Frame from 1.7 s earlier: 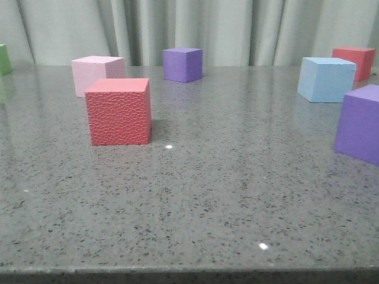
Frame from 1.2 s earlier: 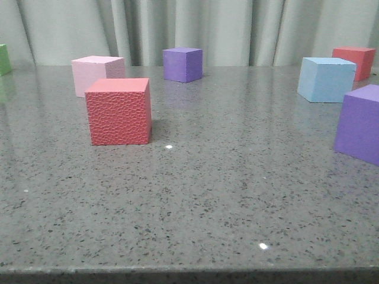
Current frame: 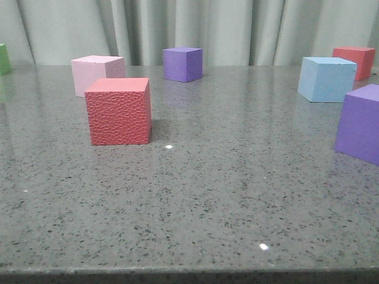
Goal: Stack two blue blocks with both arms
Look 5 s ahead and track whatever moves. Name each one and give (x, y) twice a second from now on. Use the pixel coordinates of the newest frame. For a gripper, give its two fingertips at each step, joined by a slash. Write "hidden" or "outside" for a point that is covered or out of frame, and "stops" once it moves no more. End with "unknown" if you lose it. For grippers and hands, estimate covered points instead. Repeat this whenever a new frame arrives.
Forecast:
light blue block: (326, 79) (326, 79) (326, 79) (326, 79) (326, 79) (326, 79) (326, 79) (326, 79) (327, 79) (328, 79) (325, 71)
robot's right gripper: outside outside outside outside outside outside (350, 10)/outside (314, 39)/(357, 44) (307, 66)/(348, 71) (310, 72)/(341, 76) (310, 72)/(341, 76)

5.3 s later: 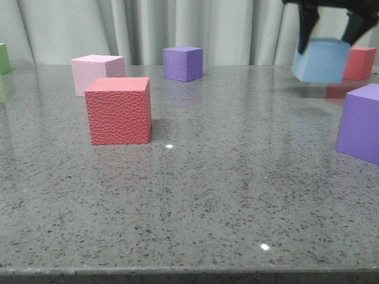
light blue block: (320, 60) (230, 24) (188, 73) (186, 75) (179, 80) stops
robot's right gripper: (296, 48)/(327, 52) (207, 14)/(237, 22) (173, 63)/(202, 71) (171, 64)/(200, 72) (161, 61)/(198, 72) (164, 39)/(202, 51) outside outside outside outside outside

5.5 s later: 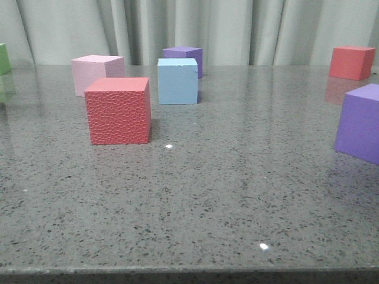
light blue block: hidden hidden (2, 4) (101, 0) (160, 25) (170, 31) (170, 40) stops
robot's left gripper: outside outside outside outside outside (147, 0)/outside (142, 1)/outside outside outside outside outside

